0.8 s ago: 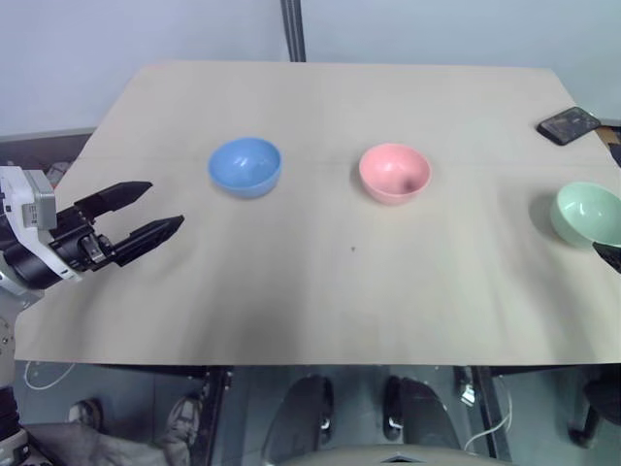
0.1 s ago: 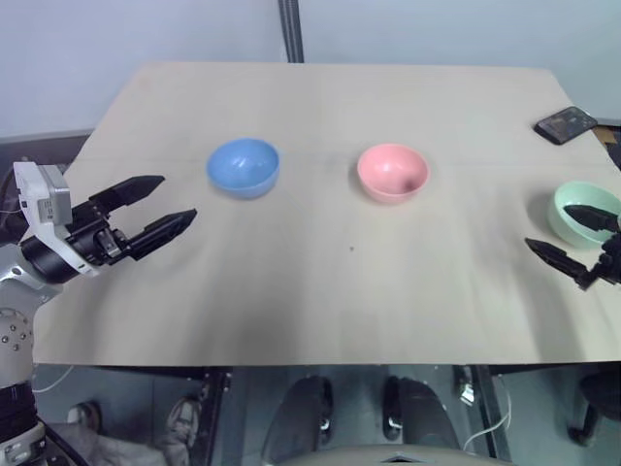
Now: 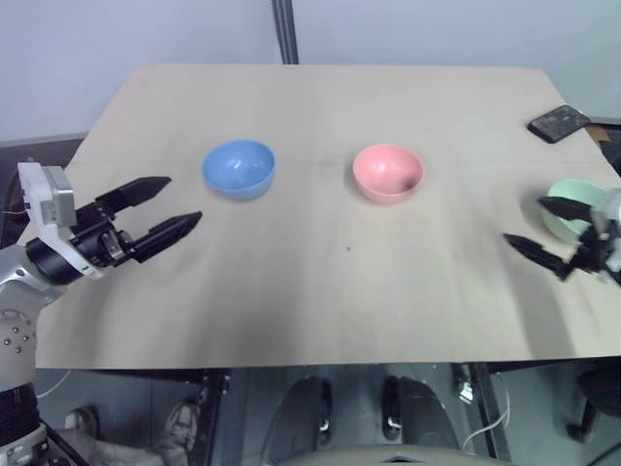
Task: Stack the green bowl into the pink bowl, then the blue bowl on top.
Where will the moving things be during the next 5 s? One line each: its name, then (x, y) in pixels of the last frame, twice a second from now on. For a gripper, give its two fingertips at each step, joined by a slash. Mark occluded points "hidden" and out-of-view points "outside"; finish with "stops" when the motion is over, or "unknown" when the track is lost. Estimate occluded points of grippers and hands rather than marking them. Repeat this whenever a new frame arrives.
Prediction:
pink bowl: (388, 173) (381, 172) (368, 179) (371, 211) (371, 230) (371, 235) (374, 235) stops
green bowl: (582, 211) (577, 208) (577, 208) (584, 211) (573, 206) (551, 184) (444, 198) (377, 223) (376, 228) stops
blue bowl: (239, 169) (231, 170) (226, 170) (235, 168) (231, 169) (226, 170) (234, 168) (239, 167) (258, 164) (306, 157) (354, 149)
left gripper: (172, 179)/(202, 214) (209, 195)/(234, 235) (203, 201)/(231, 240) (221, 206)/(243, 249) (255, 203)/(268, 253) (267, 199)/(278, 249) (254, 204)/(271, 248) (221, 179)/(255, 212) (227, 166)/(260, 189) (284, 177)/(307, 196) (342, 188)/(354, 203)
right gripper: (538, 200)/(503, 235) (375, 176)/(365, 209) (362, 205)/(356, 217) (401, 196)/(389, 226) (491, 203)/(477, 222) (525, 199)/(512, 202) (423, 217)/(414, 231) (381, 203)/(367, 244) (412, 176)/(387, 225) (448, 185)/(417, 228) (484, 193)/(448, 231)

